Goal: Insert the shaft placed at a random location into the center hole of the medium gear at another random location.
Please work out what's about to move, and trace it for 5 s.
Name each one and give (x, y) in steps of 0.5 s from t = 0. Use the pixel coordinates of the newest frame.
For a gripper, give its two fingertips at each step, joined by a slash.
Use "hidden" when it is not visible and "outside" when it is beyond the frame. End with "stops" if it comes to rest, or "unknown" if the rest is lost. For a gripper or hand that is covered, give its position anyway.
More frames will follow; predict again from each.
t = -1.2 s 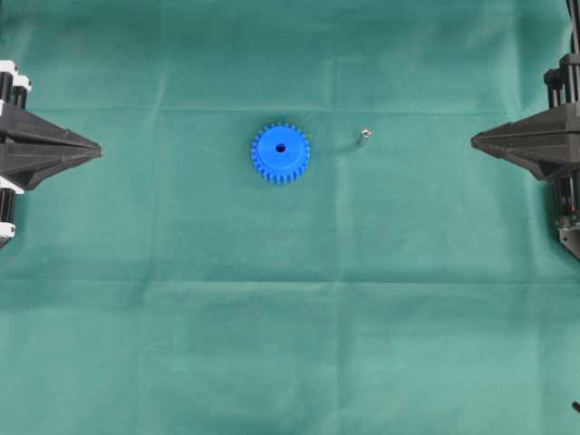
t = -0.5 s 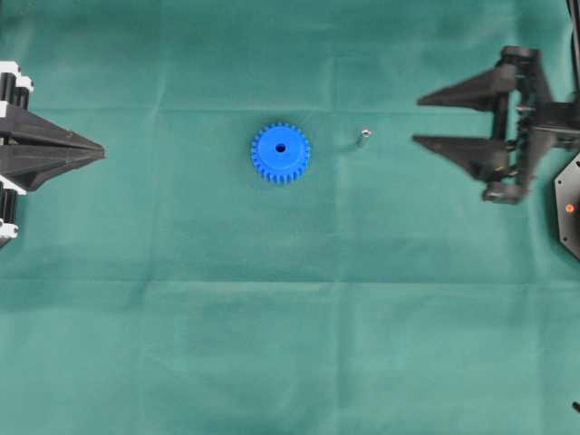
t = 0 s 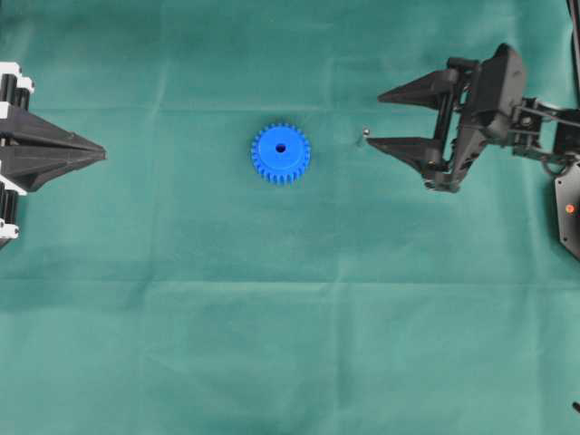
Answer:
small metal shaft: (364, 138) (364, 137) (363, 137) (363, 136) (363, 126) (361, 119) (323, 123) (280, 130) (273, 131) (277, 140) (279, 145)
robot's right gripper: (363, 140)/(374, 94) (349, 146)/(361, 105) (352, 142)/(360, 113) (356, 132)/(359, 125) (357, 116)/(360, 108) (359, 112)/(362, 104) (313, 120)/(315, 112) (266, 124)/(268, 116) (264, 126)/(266, 118) (266, 137)/(267, 129) (268, 144)/(270, 137)

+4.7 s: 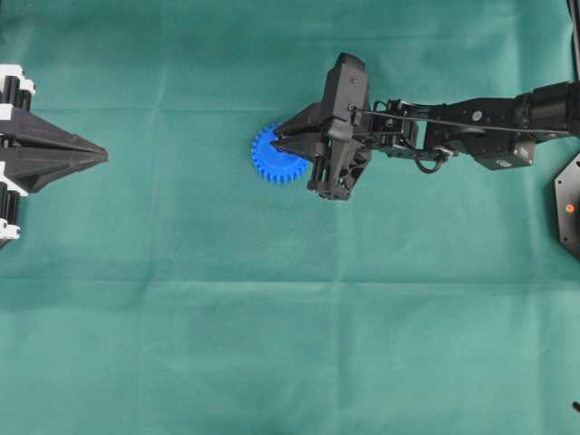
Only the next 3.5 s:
robot's right gripper: (267, 141)/(269, 133) (268, 145)/(270, 138) (269, 146)/(270, 138) (263, 164)/(273, 115) (264, 140)/(275, 87) (283, 144)/(293, 91) (347, 148)/(356, 93) (396, 148)/(404, 91)

